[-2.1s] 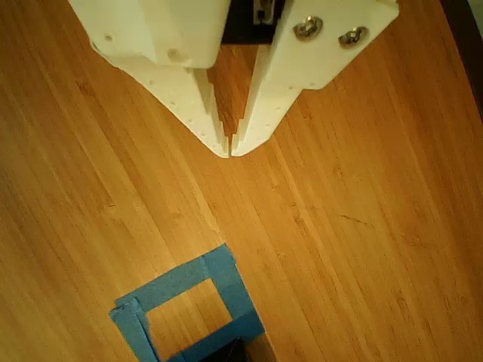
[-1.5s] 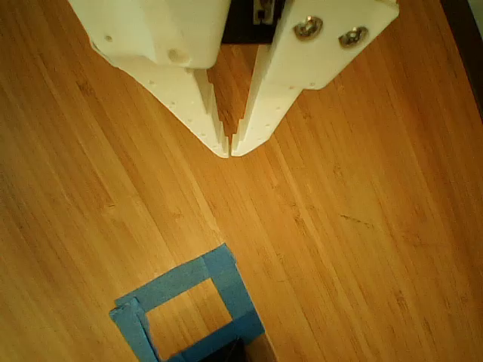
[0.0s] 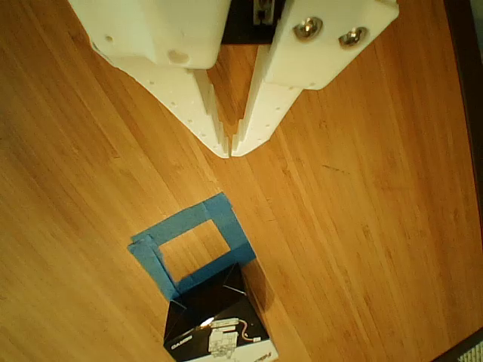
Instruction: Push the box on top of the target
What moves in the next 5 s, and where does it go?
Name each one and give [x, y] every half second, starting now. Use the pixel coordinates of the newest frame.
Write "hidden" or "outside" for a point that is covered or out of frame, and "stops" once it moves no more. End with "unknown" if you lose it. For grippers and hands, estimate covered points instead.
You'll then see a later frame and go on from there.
black and white servo box: [219, 323] [207, 263] [162, 194] [146, 141] [162, 106] [181, 71] [203, 52] [210, 46] [206, 56] [219, 48] [251, 56]

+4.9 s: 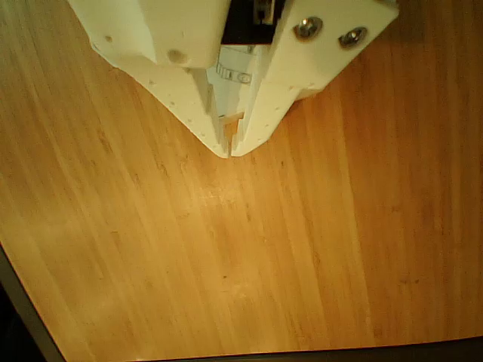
black and white servo box: [251, 57] [255, 53] [225, 49] [210, 50] [213, 60] [216, 58] [219, 56] [222, 54] [226, 54] [227, 54] [224, 49]

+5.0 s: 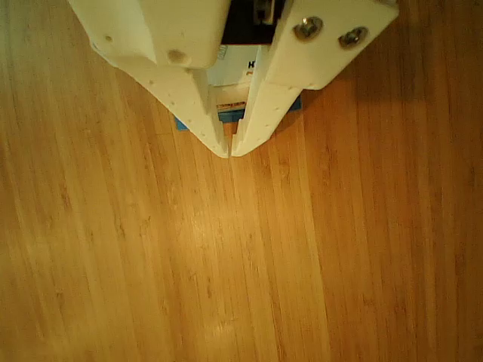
black and white servo box: [224, 49] [210, 19] [203, 101] [196, 183] [190, 255] [189, 286] [187, 317] [184, 318] [167, 317] [160, 316] [158, 315]

